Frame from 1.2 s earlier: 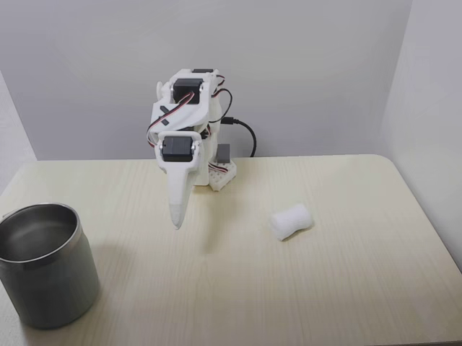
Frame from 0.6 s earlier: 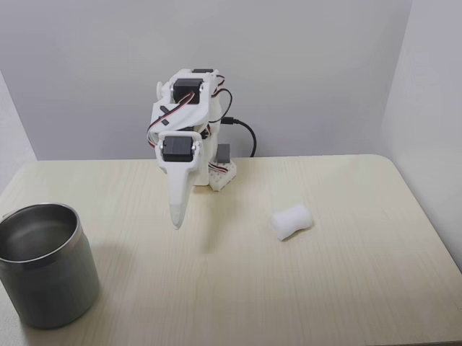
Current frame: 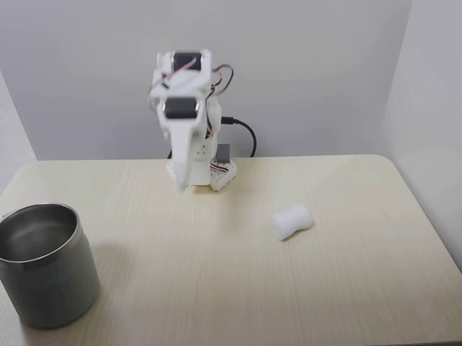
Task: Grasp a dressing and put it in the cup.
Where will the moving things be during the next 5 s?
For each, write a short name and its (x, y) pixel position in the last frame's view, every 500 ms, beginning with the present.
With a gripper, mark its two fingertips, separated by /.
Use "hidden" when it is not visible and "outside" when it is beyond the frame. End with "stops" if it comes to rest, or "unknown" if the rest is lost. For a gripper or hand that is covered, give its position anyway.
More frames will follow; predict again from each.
white gauze roll: (292, 221) (292, 221) (292, 221) (290, 220) (287, 218) (284, 216) (281, 192) (277, 152) (220, 150) (107, 154) (60, 183)
white robot gripper: (180, 192)/(182, 188) (240, 141)/(234, 144) (299, 152)/(276, 150) (313, 177)/(285, 170) (304, 196)/(281, 188) (295, 214)/(277, 206) (289, 199)/(273, 191) (286, 161)/(270, 154) (225, 161)/(217, 153) (106, 167)/(111, 158) (45, 193)/(64, 182)

